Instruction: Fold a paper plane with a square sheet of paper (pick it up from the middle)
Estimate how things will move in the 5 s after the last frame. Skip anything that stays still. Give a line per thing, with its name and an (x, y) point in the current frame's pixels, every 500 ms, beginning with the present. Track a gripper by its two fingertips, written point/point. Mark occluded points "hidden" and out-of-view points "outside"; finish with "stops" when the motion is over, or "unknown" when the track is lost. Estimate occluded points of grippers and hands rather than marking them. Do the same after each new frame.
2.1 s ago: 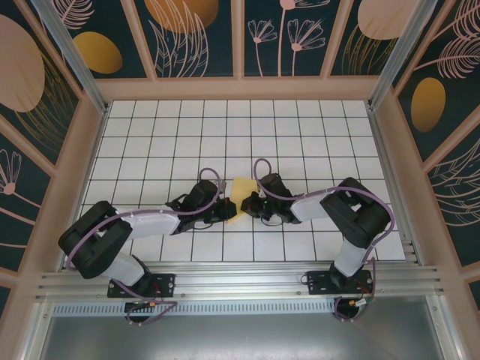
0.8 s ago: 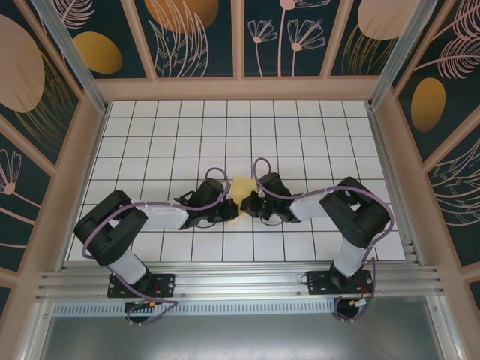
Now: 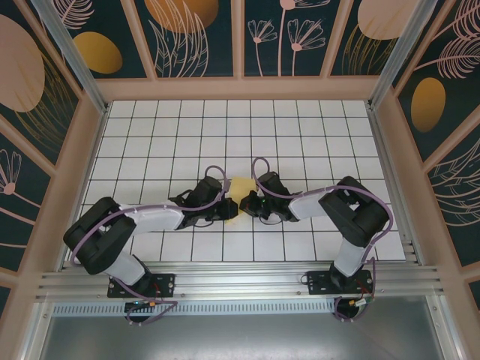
robot's left gripper: (236, 211)/(238, 211) (239, 215)/(240, 215) (236, 217)/(237, 217) (236, 219)/(237, 219) (230, 212)/(233, 212) (232, 218)/(235, 217) (230, 219)/(232, 219) stops
robot's right gripper: (241, 208)/(241, 208) (241, 208)/(241, 208) (241, 208)/(241, 208) (240, 208)/(241, 208) (240, 208)/(241, 208) (240, 208)/(240, 208) (240, 208)/(240, 208) (241, 207)/(241, 207) (236, 211)/(236, 211) (237, 209)/(238, 209) (248, 198)/(249, 199)

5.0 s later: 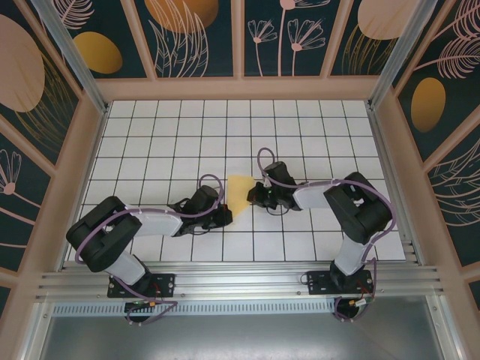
robot's left gripper: (230, 218)/(231, 218) (230, 218)/(231, 218) (230, 218)/(231, 218) (226, 220)/(227, 220) (223, 223)/(223, 223) (218, 213)/(219, 213) (232, 204)/(233, 204) stops
robot's right gripper: (249, 198)/(249, 198) (253, 190)/(254, 191) (238, 202)/(238, 203) (238, 202)/(238, 202) (238, 202)/(238, 202) (238, 202)/(238, 202) (238, 201)/(238, 201) (241, 193)/(242, 194) (241, 202)/(242, 202) (242, 199)/(242, 199) (250, 194)/(251, 194)

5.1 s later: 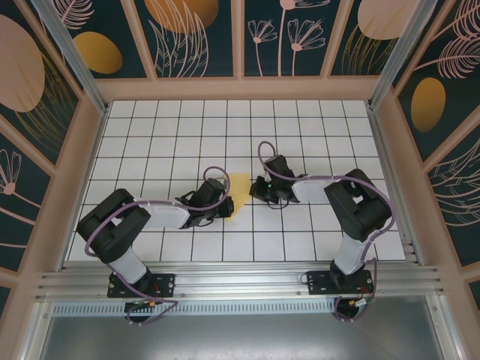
robot's left gripper: (231, 207)/(231, 207) (232, 212)/(233, 212) (232, 206)/(234, 206) (235, 223)/(237, 223) (232, 225)/(234, 225) (232, 225)/(234, 225) (230, 227)/(231, 227) (223, 232)/(225, 232) (235, 201)/(237, 201) (228, 205)/(229, 205) (227, 207)/(227, 207)
robot's right gripper: (252, 193)/(253, 193) (245, 190)/(246, 190) (242, 196)/(243, 196) (244, 199)/(246, 199) (244, 197)/(246, 198) (238, 207)/(239, 208) (241, 211)/(241, 211) (240, 210)/(242, 210) (251, 199)/(258, 202) (247, 203)/(256, 207) (243, 202)/(251, 206)

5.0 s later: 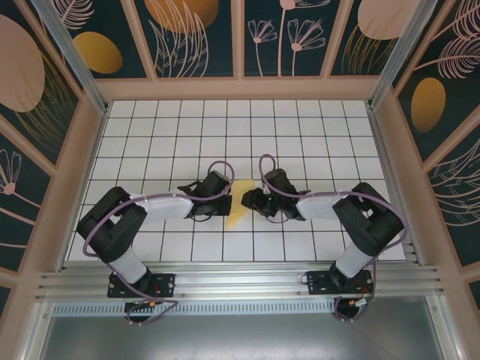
robot's left gripper: (227, 207)/(227, 207) (227, 207)/(228, 207) (225, 205)/(229, 206) (216, 208)/(225, 209) (219, 219)/(229, 223) (228, 216)/(237, 220) (230, 217)/(235, 219) stops
robot's right gripper: (243, 202)/(251, 206) (239, 201)/(245, 204) (242, 204)/(243, 204) (243, 206)/(243, 206) (244, 204)/(244, 205) (243, 204)/(243, 204) (242, 202)/(242, 203) (241, 201)/(243, 203) (244, 194)/(254, 200) (250, 192)/(258, 196) (246, 200)/(250, 202)

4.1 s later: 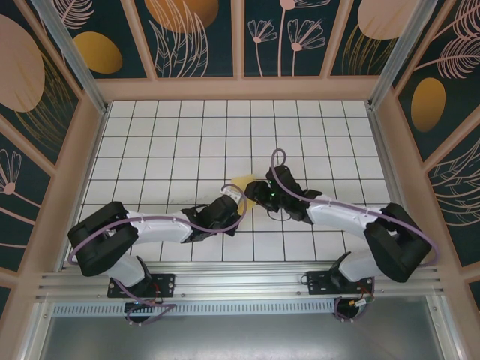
robot's left gripper: (235, 217)/(236, 217) (232, 219)/(232, 219) (232, 217)/(232, 217) (230, 216)/(231, 216) (230, 216)/(230, 216) (229, 217)/(229, 218) (226, 217)/(229, 217) (225, 219)/(230, 220) (227, 220)/(229, 220) (226, 218)/(230, 218) (225, 216)/(229, 217)
robot's right gripper: (247, 192)/(256, 197) (249, 193)/(257, 197) (244, 202)/(249, 204) (236, 200)/(240, 201) (231, 199)/(235, 201) stops

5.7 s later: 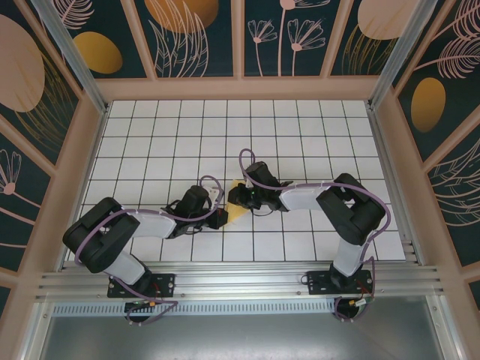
robot's right gripper: (229, 199)/(233, 201) (231, 200)/(235, 201) (233, 198)/(238, 200) (238, 196)/(242, 198) (232, 198)/(236, 199) stops

